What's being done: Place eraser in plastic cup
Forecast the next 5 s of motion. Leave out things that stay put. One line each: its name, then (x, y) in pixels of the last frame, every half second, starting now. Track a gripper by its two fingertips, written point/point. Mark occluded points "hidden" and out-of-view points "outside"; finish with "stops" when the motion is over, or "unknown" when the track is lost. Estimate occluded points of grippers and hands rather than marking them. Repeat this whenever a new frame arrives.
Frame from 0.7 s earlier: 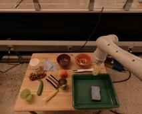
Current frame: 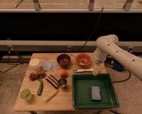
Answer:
robot's right gripper: (94, 75)/(91, 62) (94, 75)/(91, 62) (94, 75)/(91, 62) (94, 75)/(91, 62) (92, 76)/(89, 63) (77, 78)/(75, 64) (64, 80)/(62, 67) (56, 87)/(55, 73) (53, 91)/(51, 77) (53, 89)/(51, 76) (52, 90)/(50, 77)

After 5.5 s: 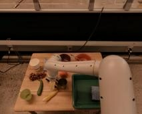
striped eraser: (53, 81) (53, 81) (52, 81) (48, 81) (44, 80) (42, 79) (36, 82) (27, 88) (24, 91) (23, 93) (23, 94)
robot's right gripper: (51, 90)/(51, 77) (52, 89)/(52, 76) (53, 87)/(53, 79) (50, 84)/(50, 83) (45, 81)/(44, 80) (43, 80)/(43, 79) (38, 83)/(38, 82) (28, 89)/(28, 88) (26, 94)/(24, 90) (27, 99)/(21, 87) (27, 100)/(19, 87)

